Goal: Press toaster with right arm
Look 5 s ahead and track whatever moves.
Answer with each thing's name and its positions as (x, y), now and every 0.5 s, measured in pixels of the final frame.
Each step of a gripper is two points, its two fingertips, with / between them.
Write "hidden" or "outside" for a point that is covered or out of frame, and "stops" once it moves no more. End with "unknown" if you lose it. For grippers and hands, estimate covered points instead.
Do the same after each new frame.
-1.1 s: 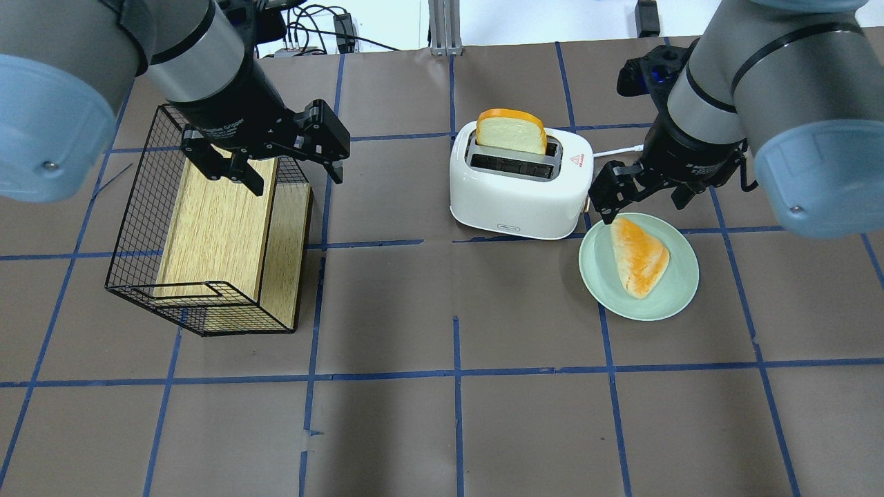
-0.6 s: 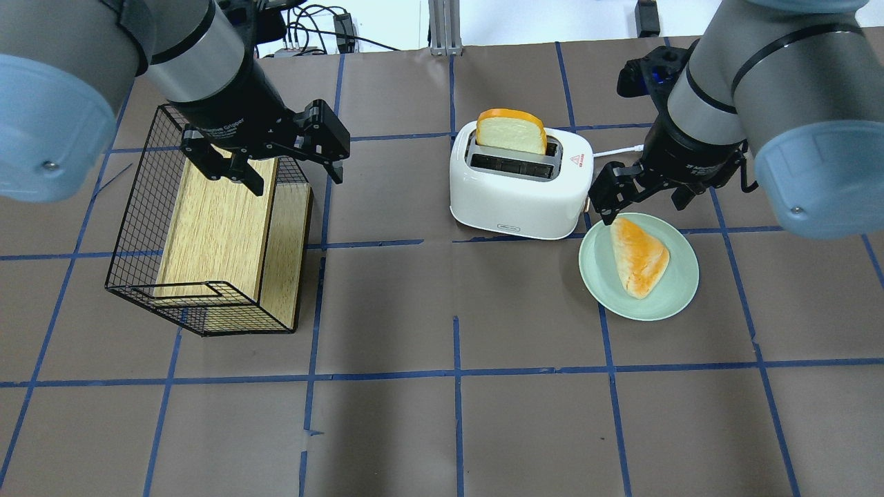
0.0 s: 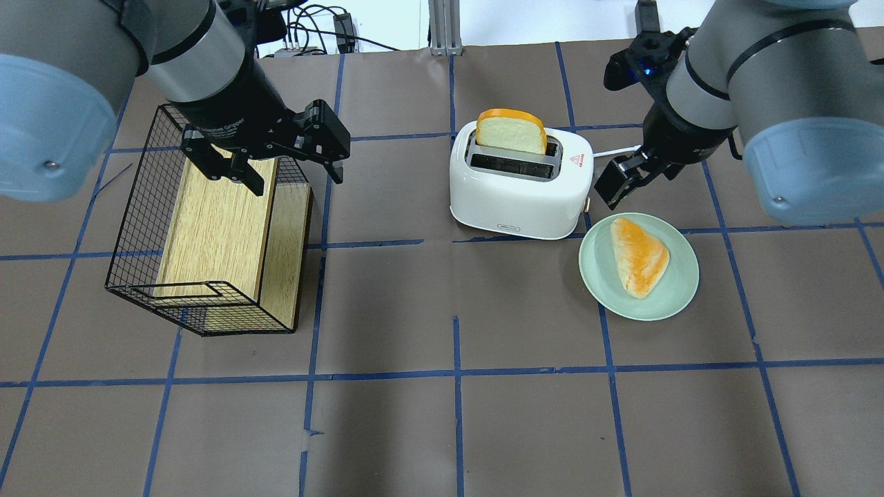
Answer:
right gripper: (610, 207)/(670, 177) (619, 196)/(657, 180) (628, 181)/(638, 184) (612, 185)/(622, 188) (608, 185)/(618, 188) (603, 185)/(613, 188) (598, 189)/(608, 192) stops

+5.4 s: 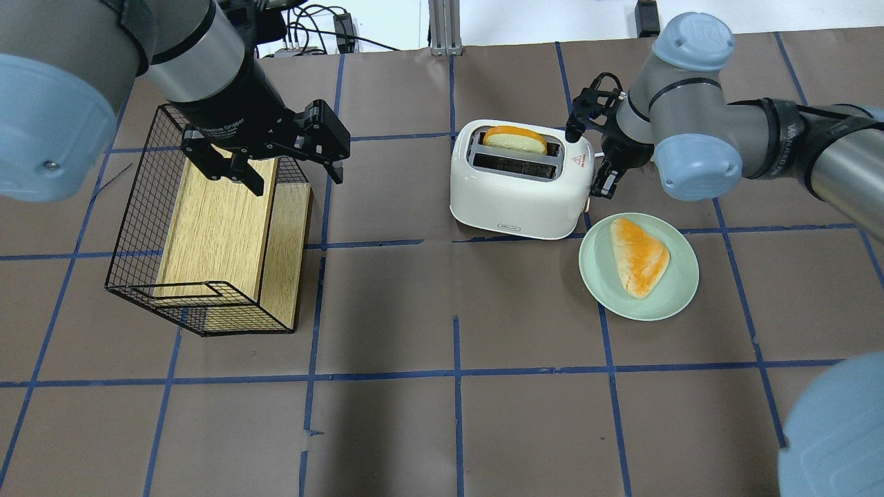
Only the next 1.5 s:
right gripper: (595, 195)/(605, 197) (603, 189)/(636, 185) (610, 184)/(666, 173) (616, 179)/(689, 164)

